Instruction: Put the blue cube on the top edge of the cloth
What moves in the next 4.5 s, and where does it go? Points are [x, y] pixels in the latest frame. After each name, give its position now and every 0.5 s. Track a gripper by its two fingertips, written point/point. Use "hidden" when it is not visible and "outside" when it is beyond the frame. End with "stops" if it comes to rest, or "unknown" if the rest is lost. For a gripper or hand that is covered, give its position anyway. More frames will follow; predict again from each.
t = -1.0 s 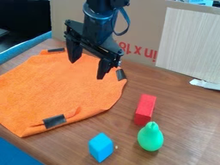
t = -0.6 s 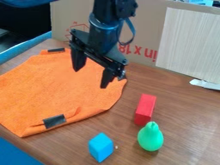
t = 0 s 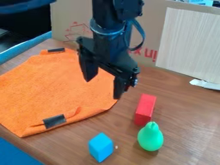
blue cube: [101, 147] [101, 147] [101, 147] [94, 138] [87, 130] [81, 117] [82, 85] [87, 68] [91, 70] [92, 72]
black gripper: [88, 81]/[116, 99] [77, 105]/[102, 125] [74, 131]/[95, 154] [72, 129]/[91, 148] [71, 127]/[86, 142] [70, 119]/[83, 130] [73, 89]/[86, 96] [78, 74]/[92, 77] [81, 75]/[98, 78] [78, 72]/[100, 76]

